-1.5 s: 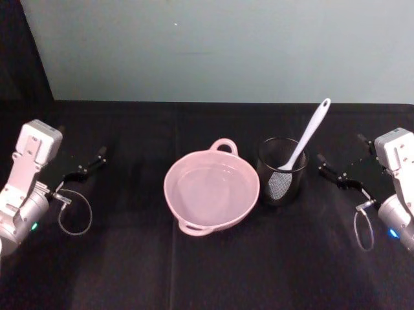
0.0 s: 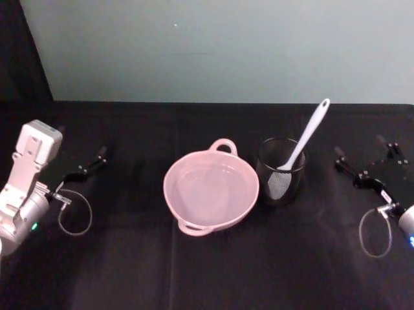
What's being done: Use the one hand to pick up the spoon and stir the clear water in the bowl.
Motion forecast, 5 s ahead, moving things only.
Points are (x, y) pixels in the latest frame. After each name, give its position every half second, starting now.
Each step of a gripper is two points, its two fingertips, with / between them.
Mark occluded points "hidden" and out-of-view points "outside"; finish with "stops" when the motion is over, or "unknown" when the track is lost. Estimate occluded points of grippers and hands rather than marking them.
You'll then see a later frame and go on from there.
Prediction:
white silicone spoon: (298, 151) (298, 151) (298, 151) (298, 149) (300, 136) (301, 123) (302, 97) (302, 89) (295, 90) (256, 101) (204, 137)
robot's right gripper: (335, 152)/(375, 140) (312, 128)/(340, 130) (301, 108)/(322, 116) (309, 106)/(321, 110) (319, 107)/(322, 108) (314, 83)/(318, 82) (309, 48)/(314, 47) (311, 37)/(315, 36) (310, 39)/(315, 37) (251, 49)/(255, 47) (200, 100)/(204, 97)

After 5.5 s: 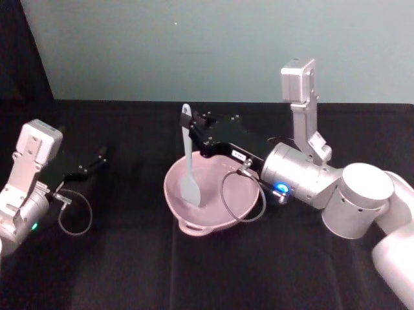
white silicone spoon: (188, 158) (205, 136) (234, 145) (203, 158) (193, 144) (205, 139) (205, 151) (205, 147) (207, 134) (218, 144) (215, 156)
robot's right gripper: (182, 120)/(186, 117) (201, 97)/(205, 95) (230, 106)/(235, 104) (196, 119)/(200, 117) (182, 104)/(186, 101) (221, 92)/(225, 90) (218, 110)/(222, 108) (183, 109)/(187, 107) (195, 92)/(199, 90) (227, 98)/(231, 96) (202, 119)/(206, 117)

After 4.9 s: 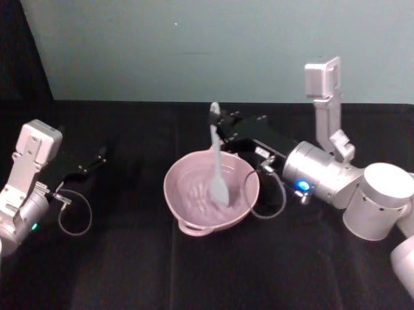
white silicone spoon: (217, 158) (202, 148) (200, 141) (224, 145) (206, 155) (185, 147) (205, 136) (230, 142) (210, 151) (195, 144) (208, 138)
robot's right gripper: (208, 119)/(211, 116) (172, 111)/(176, 109) (195, 97)/(199, 95) (227, 104)/(231, 102) (195, 119)/(199, 116) (171, 107)/(175, 104) (202, 92)/(206, 90) (232, 102)/(237, 100) (198, 114)/(202, 112) (170, 105)/(175, 103) (200, 94)/(205, 92)

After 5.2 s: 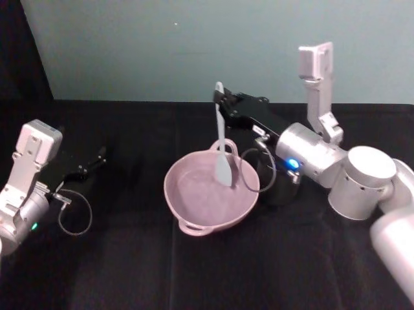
white silicone spoon: (222, 138) (219, 152) (186, 152) (193, 140) (214, 140) (218, 150) (204, 140) (239, 105) (280, 105) (290, 118) (291, 136)
robot's right gripper: (216, 96)/(220, 95) (211, 111)/(216, 109) (178, 110)/(182, 108) (179, 98)/(183, 96) (220, 96)/(224, 94) (204, 111)/(208, 108) (191, 103)/(195, 101) (239, 49)/(244, 47) (292, 52)/(297, 50) (298, 86)/(303, 85) (304, 102)/(307, 102)

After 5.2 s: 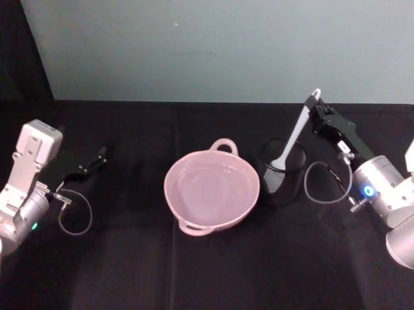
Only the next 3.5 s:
white silicone spoon: (292, 143) (298, 150) stops
robot's right gripper: (309, 101)/(312, 101) (318, 106)/(331, 110) (314, 128)/(342, 132) (324, 175)/(363, 165) (335, 164)/(374, 149) (326, 159)/(364, 143) stops

